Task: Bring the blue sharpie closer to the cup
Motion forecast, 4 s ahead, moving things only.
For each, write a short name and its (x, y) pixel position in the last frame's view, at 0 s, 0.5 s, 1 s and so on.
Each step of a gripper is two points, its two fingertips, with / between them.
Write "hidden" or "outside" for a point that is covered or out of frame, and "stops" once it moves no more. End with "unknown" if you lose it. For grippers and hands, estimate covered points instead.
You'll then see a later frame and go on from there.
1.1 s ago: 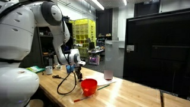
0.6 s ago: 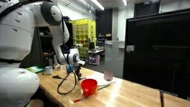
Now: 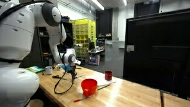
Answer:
blue sharpie marker: (78, 77) (75, 76) stops
gripper: (74, 79)/(74, 78) (70, 79)/(69, 78) (70, 79)/(68, 78) (70, 79)/(66, 77) (71, 78)/(65, 76) (71, 78)/(65, 76) (73, 72)/(68, 71) (77, 65)/(72, 65) (82, 61)/(76, 59)

